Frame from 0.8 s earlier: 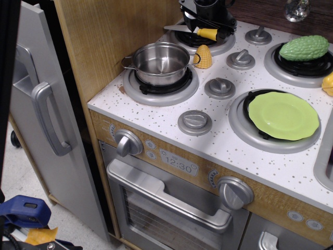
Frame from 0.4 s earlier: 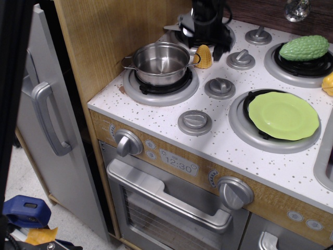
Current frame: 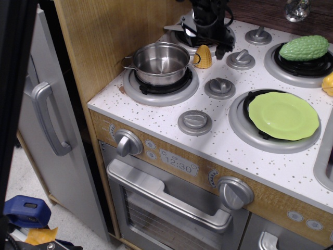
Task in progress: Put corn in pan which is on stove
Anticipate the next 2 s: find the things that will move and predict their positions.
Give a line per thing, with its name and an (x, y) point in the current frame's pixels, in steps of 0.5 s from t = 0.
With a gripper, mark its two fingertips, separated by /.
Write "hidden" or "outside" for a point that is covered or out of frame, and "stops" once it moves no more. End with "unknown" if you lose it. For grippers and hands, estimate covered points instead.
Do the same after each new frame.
yellow toy corn: (203, 57) (203, 57) (196, 52) (186, 36) (170, 31)
black robot gripper: (191, 46)/(219, 59) (193, 54)/(217, 65) (188, 50)/(207, 60) (180, 36)/(196, 46) (162, 31)/(181, 42)

